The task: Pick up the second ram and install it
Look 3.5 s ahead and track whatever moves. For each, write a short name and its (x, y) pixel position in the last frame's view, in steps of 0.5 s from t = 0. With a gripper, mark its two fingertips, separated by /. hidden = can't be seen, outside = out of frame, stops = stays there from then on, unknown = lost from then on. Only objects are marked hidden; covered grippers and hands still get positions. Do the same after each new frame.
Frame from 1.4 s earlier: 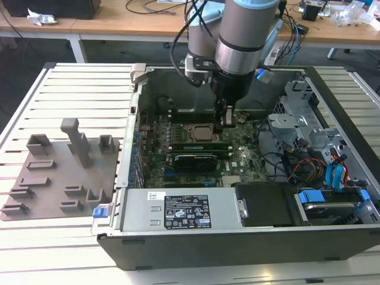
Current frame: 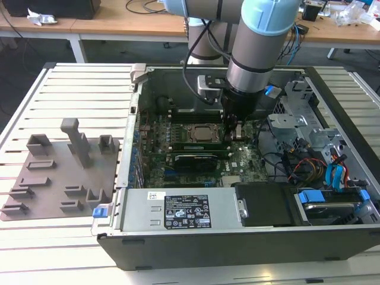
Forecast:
black robot gripper: (227, 145)/(227, 142) (214, 144)/(214, 142) (201, 143)/(201, 141) (185, 145)/(185, 143) (179, 147)/(179, 145) (187, 144)/(187, 142) (195, 140)/(195, 137) (202, 136)/(202, 133)

